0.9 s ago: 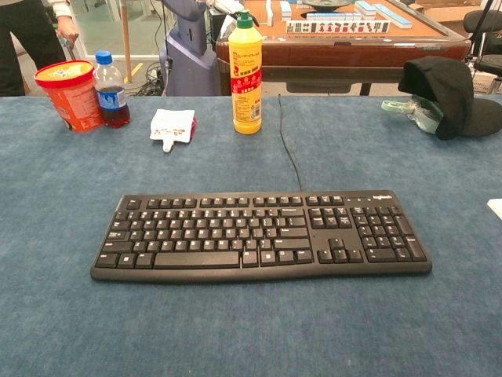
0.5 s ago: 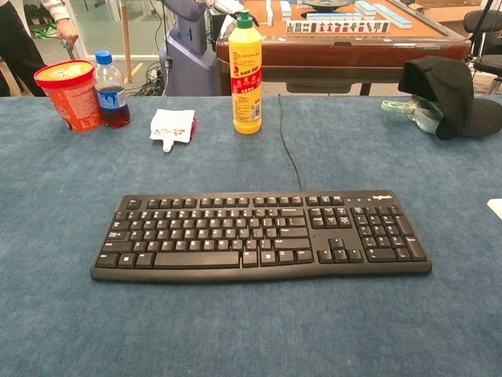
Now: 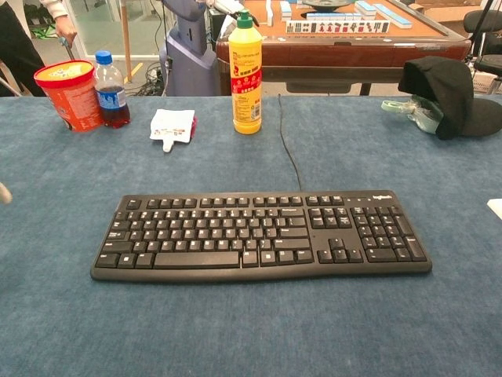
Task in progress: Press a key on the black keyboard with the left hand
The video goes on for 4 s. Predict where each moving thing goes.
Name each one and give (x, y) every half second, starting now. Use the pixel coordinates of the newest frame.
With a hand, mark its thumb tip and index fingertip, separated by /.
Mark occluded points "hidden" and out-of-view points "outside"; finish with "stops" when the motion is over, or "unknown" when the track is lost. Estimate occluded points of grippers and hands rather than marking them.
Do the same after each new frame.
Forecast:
left robot hand: (0, 255)/(9, 200) (54, 261)/(112, 211) (83, 265)/(138, 221) (95, 266)/(147, 225) (86, 272)/(139, 232) (84, 276)/(136, 236) (88, 268)/(139, 228) (27, 229)/(81, 177) outside

